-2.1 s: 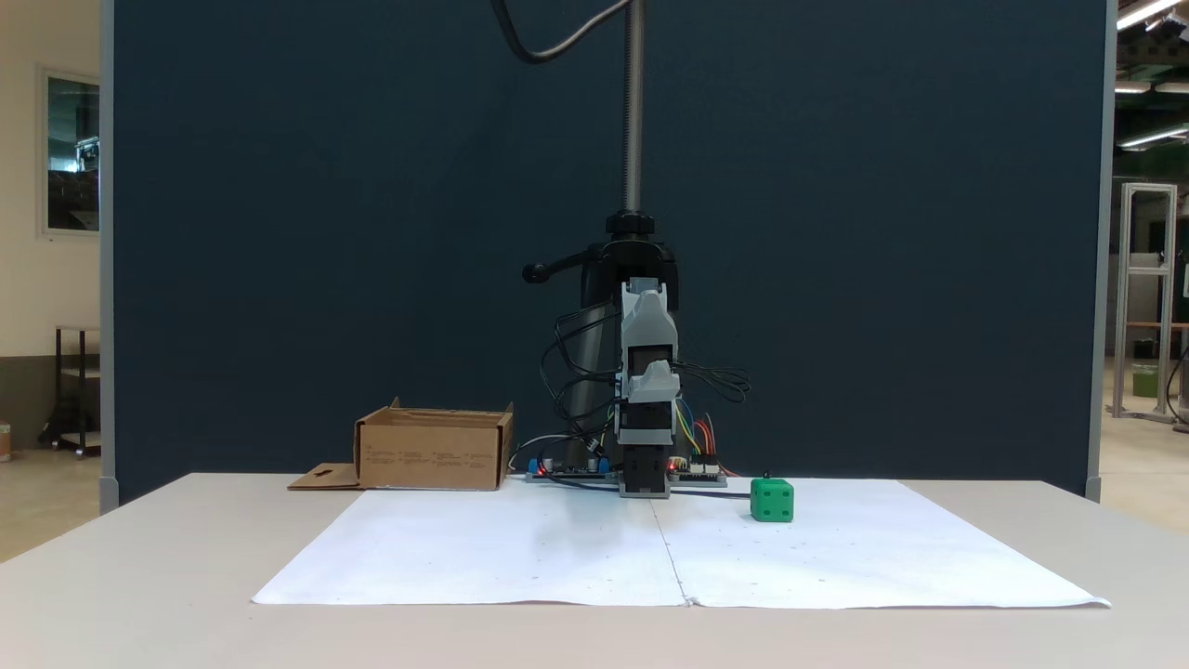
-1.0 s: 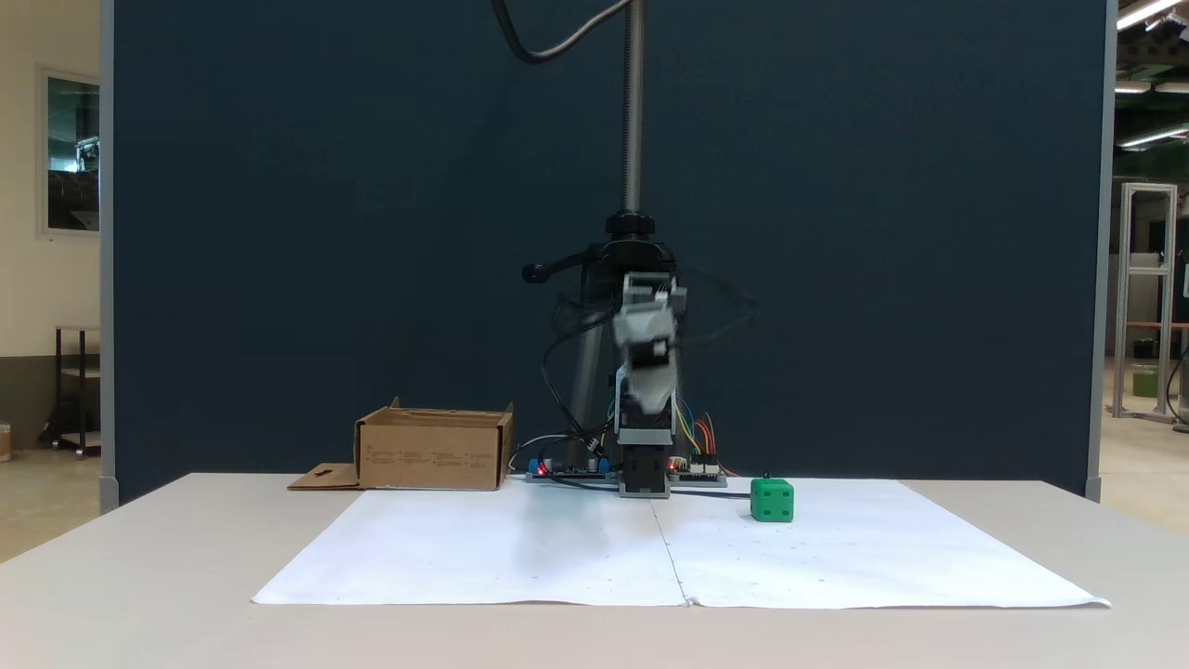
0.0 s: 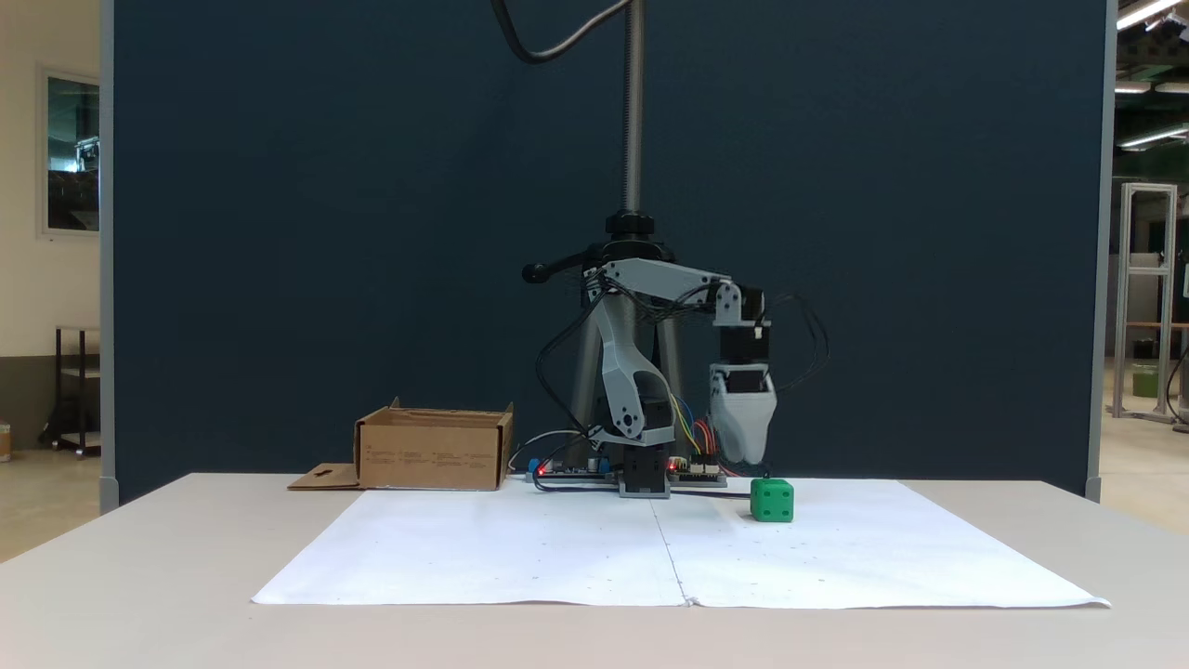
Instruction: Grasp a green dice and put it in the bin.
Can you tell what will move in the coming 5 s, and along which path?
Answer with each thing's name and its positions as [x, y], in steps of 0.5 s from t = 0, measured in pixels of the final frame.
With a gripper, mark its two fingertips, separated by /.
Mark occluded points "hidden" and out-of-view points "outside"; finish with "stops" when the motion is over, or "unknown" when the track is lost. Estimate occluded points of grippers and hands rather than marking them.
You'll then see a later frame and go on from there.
green dice: [771, 500] [771, 500] [771, 500] [771, 500] [771, 500] [771, 500] [771, 500] [771, 500] [771, 501] [769, 503] [641, 429]
gripper: [760, 469]/[744, 462] [760, 471]/[756, 464] [757, 479]/[750, 470] [750, 483]/[750, 476] [762, 504]/[760, 495] [762, 519]/[759, 508] [767, 524]/[762, 512] [774, 527]/[763, 514] [772, 529]/[762, 518] [772, 530]/[768, 524] [657, 442]/[678, 451]

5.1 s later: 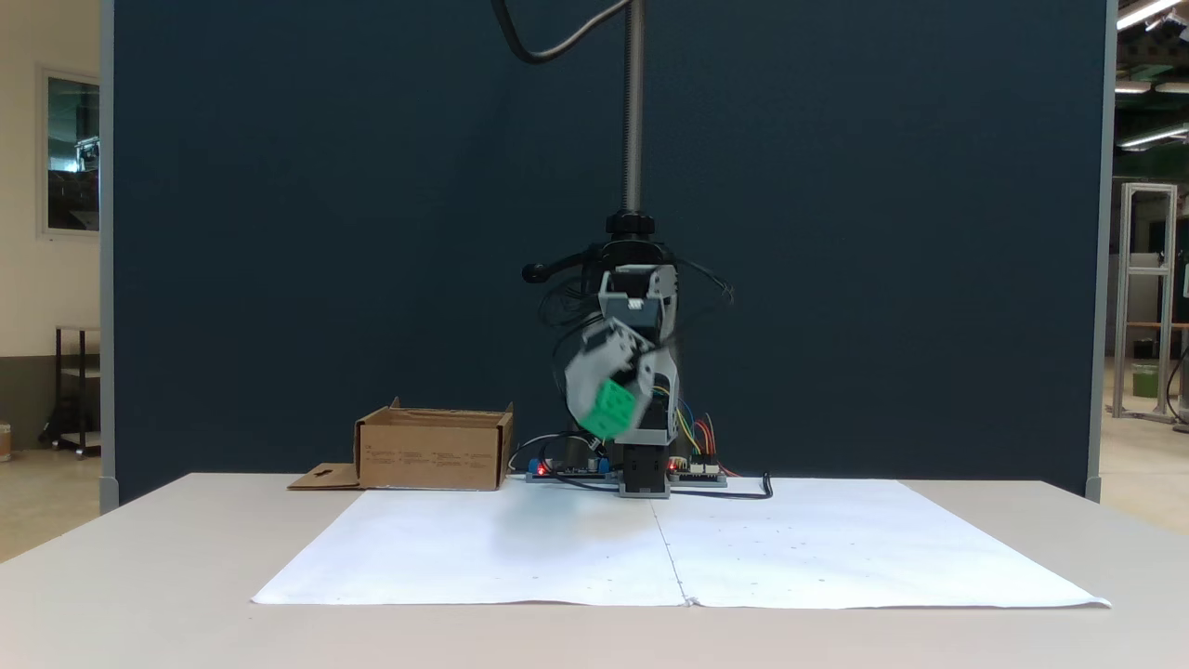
green dice: [609, 411] [432, 335] [437, 367] hidden hidden hidden hidden hidden hidden hidden hidden
gripper: [600, 423]/[625, 437] [386, 345]/[407, 362] [409, 402]/[430, 409] [429, 410]/[459, 413] [353, 379]/[393, 402] [377, 274]/[417, 322] [533, 357]/[557, 406] [622, 335]/[630, 395] [635, 401]/[641, 458] [640, 364]/[645, 426] [660, 319]/[663, 380]

